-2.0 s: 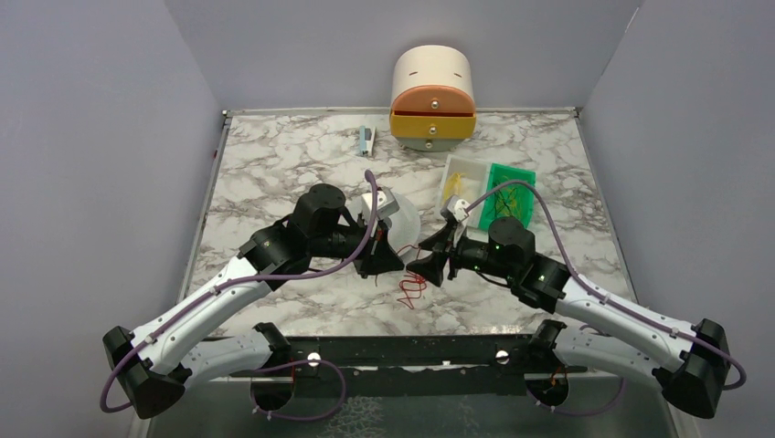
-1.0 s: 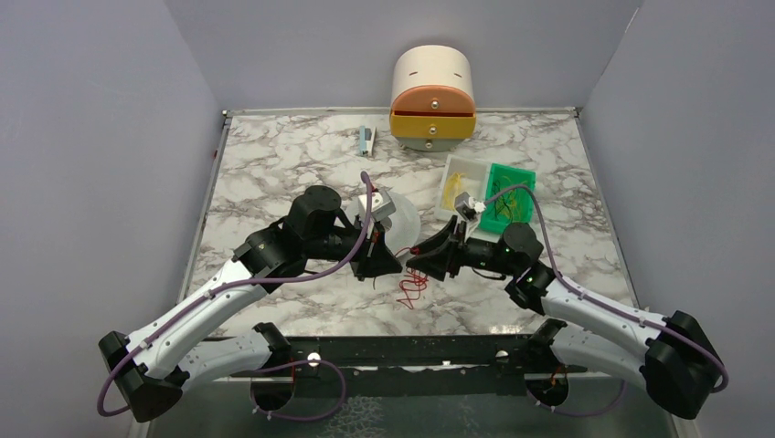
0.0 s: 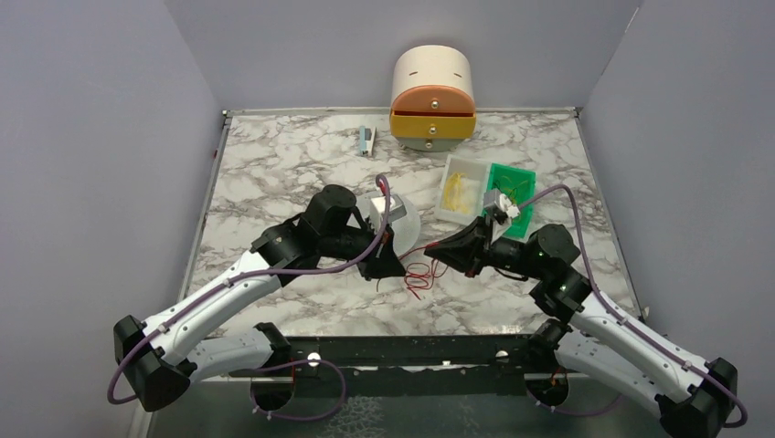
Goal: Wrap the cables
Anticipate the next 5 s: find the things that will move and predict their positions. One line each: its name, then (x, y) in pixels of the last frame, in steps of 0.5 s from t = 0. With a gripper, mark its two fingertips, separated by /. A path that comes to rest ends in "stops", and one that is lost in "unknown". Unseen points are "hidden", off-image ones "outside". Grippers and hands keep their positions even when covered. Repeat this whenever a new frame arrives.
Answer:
grey cable spool: (385, 224) (385, 224) (385, 224) (384, 226) (379, 223) (378, 221) (378, 221) (376, 219) (382, 218) (393, 219) (401, 235)
thin red cable: (419, 272) (421, 270) (428, 266) (441, 264) (448, 265) (453, 270) (456, 274) (458, 276) (460, 269) (464, 259) (468, 258)
robot's left gripper: (406, 272)/(406, 272) (408, 272)/(408, 272) (389, 236)/(402, 250) (382, 219)/(400, 232) (383, 224)/(406, 243) (387, 238)/(406, 259) (388, 238)/(403, 257) (391, 237)/(395, 242) (391, 221)/(391, 221) (387, 219)/(387, 219) (393, 226)/(393, 226)
robot's right gripper: (426, 247)/(426, 247) (428, 243)/(428, 243) (439, 231)/(439, 231) (462, 225)/(462, 225) (468, 236)/(468, 236) (472, 246)/(472, 246) (475, 253)/(475, 253) (475, 254)/(475, 254) (474, 251)/(474, 251) (477, 229)/(477, 229) (466, 222)/(466, 222)

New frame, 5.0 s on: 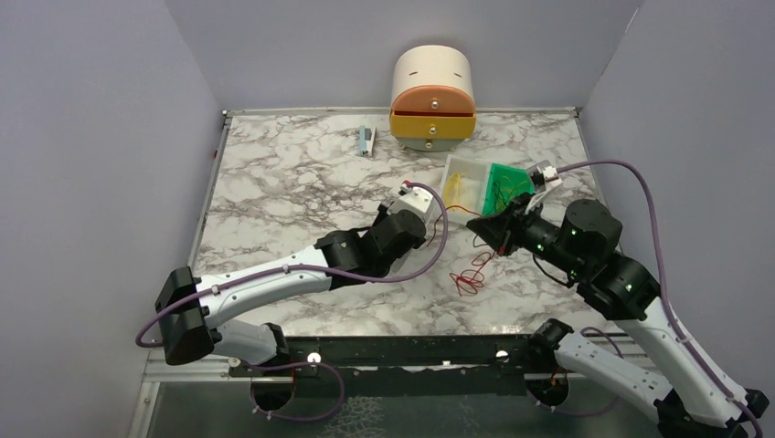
grey cable spool: (401, 235) (403, 242) (400, 246) (397, 249) (396, 249) (396, 249) (395, 249) (395, 249) (388, 243) (377, 234) (383, 241)
thin red cable: (469, 258) (455, 259) (448, 261) (441, 263) (440, 263) (439, 264) (438, 265) (437, 265) (430, 261) (419, 255) (413, 252)
robot's left gripper: (393, 224)/(393, 224) (393, 238)/(393, 238) (383, 239)/(386, 241) (376, 233)/(388, 239) (376, 230)/(394, 238) (380, 232)/(393, 238) (386, 236)/(388, 237) (387, 236)/(387, 236) (382, 236)/(382, 236) (367, 219)/(367, 220) (371, 222)/(371, 222)
robot's right gripper: (468, 222)/(468, 222) (449, 224)/(449, 224) (436, 228)/(436, 228) (424, 227)/(424, 227) (414, 227)/(414, 227) (413, 227)/(413, 227) (412, 229)/(412, 229) (411, 229)/(412, 229) (424, 215)/(434, 214) (431, 232)/(453, 228) (420, 256)/(439, 252)

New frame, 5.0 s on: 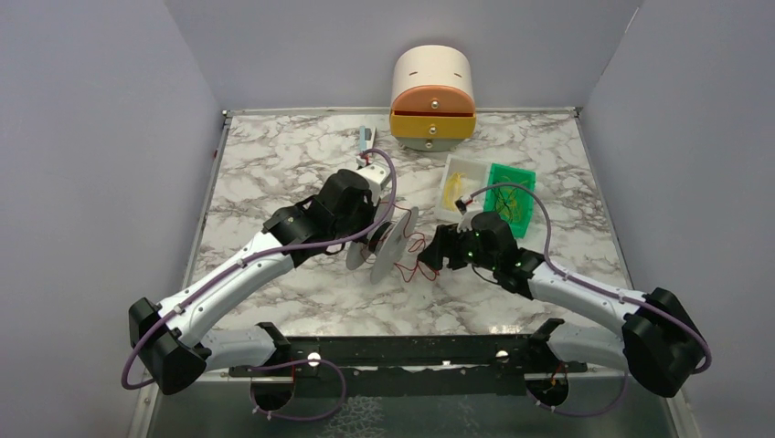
grey cable spool: (383, 241) (384, 242) (380, 241) (375, 240) (379, 235) (385, 220) (390, 203) (396, 188) (395, 182) stops
thin red cable: (413, 252) (415, 252) (421, 240) (427, 223) (425, 232) (415, 229) (400, 225) (386, 215) (379, 185) (374, 176) (373, 174)
robot's left gripper: (371, 222)/(371, 223) (372, 225)/(373, 225) (367, 225)/(368, 225) (360, 227)/(360, 227) (360, 221)/(361, 221) (362, 204)/(362, 204) (366, 188)/(366, 188) (367, 181)/(368, 182) (365, 176)/(366, 176) stops
robot's right gripper: (420, 256)/(438, 251) (415, 246)/(421, 245) (430, 225)/(430, 225) (460, 199)/(460, 199) (458, 222)/(458, 222) (433, 245)/(433, 245) (414, 256)/(414, 255) (404, 264)/(408, 258) (417, 245)/(427, 238) (423, 243)/(440, 239) (408, 225)/(423, 224)

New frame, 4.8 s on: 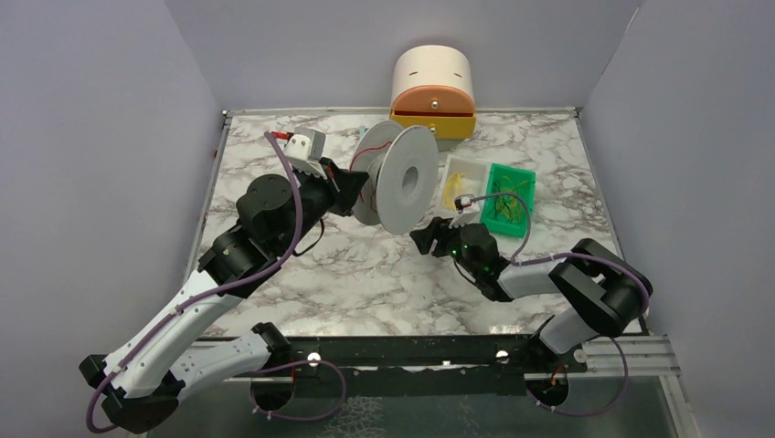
grey cable spool: (394, 177) (394, 177) (392, 173) (390, 169) (377, 153) (377, 164) (376, 179) (375, 205) (381, 234) (385, 246) (388, 242)
thin red cable: (373, 174) (373, 174) (381, 195) (390, 217) (391, 237) (393, 242) (395, 238) (398, 215) (404, 219) (411, 226) (410, 227)
robot's left gripper: (364, 172)/(365, 172) (364, 173)/(365, 173) (363, 174)/(363, 174) (360, 165)/(360, 165) (352, 154)/(353, 154) (355, 155)/(355, 155) (354, 175)/(355, 176) (361, 199)/(361, 199) (369, 234)/(370, 234) (369, 242)/(369, 242) (370, 233)/(370, 233)
robot's right gripper: (412, 232)/(429, 230) (408, 217)/(420, 217) (410, 216)/(410, 216) (410, 238)/(410, 238) (409, 275)/(409, 275) (403, 278)/(403, 278) (408, 242)/(408, 242) (410, 202)/(410, 202) (438, 172)/(438, 172) (466, 183)/(466, 183) (454, 203)/(454, 203)

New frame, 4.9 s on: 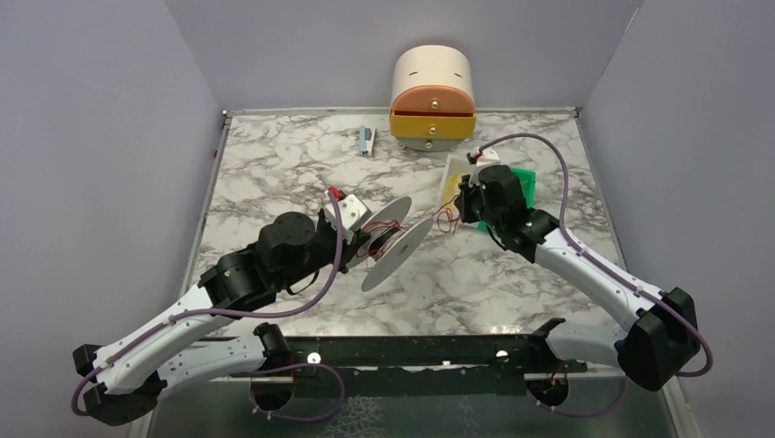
grey cable spool: (386, 242) (394, 244) (403, 245) (414, 242) (416, 227) (409, 206) (406, 195) stops
thin red cable: (412, 226) (406, 232) (401, 235) (399, 231) (396, 219) (393, 204) (394, 206) (390, 201) (385, 190) stops
robot's left gripper: (369, 235)/(370, 235) (375, 231)/(375, 232) (385, 235)/(385, 235) (388, 230)/(389, 230) (385, 214)/(385, 214) (377, 192)/(377, 193) (375, 185)/(375, 185) (373, 180)/(373, 180) (374, 180)/(374, 181) stops
robot's right gripper: (459, 200)/(459, 200) (440, 212)/(440, 212) (433, 215)/(435, 214) (434, 224)/(437, 224) (435, 240)/(436, 240) (437, 250)/(441, 249) (439, 245)/(450, 241) (428, 253)/(440, 242) (421, 250)/(431, 238) (420, 248)/(431, 237) (408, 256)/(417, 245)

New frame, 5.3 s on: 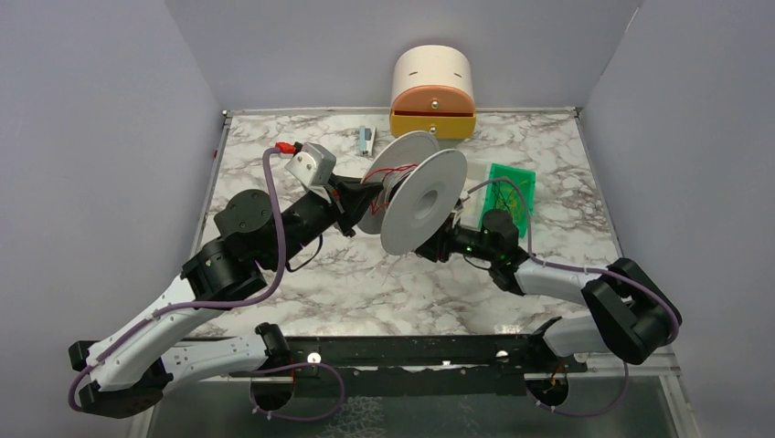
grey cable spool: (412, 192) (389, 172) (363, 149) (362, 146) (361, 151) (367, 191) (369, 224) (374, 244) (371, 245) (377, 232) (395, 209)
thin red cable: (387, 188) (382, 191) (377, 191) (383, 201) (393, 203) (401, 201) (390, 213) (390, 229) (381, 235) (375, 225) (380, 203)
robot's left gripper: (380, 183)/(381, 183) (357, 162)/(358, 162) (344, 151)/(345, 151) (346, 145)/(346, 145) (351, 154)/(351, 154) (358, 184)/(358, 184) (362, 214)/(362, 214) (361, 233)/(361, 234) (353, 234)/(353, 234) (355, 221)/(355, 221) (369, 195)/(370, 195)
robot's right gripper: (407, 246)/(409, 244) (404, 270)/(404, 270) (402, 293)/(402, 293) (412, 290)/(412, 290) (430, 245)/(430, 245) (445, 190)/(445, 190) (451, 164)/(451, 164) (478, 168)/(478, 168) (463, 204)/(463, 204) (437, 226)/(437, 226) (421, 238)/(421, 237)

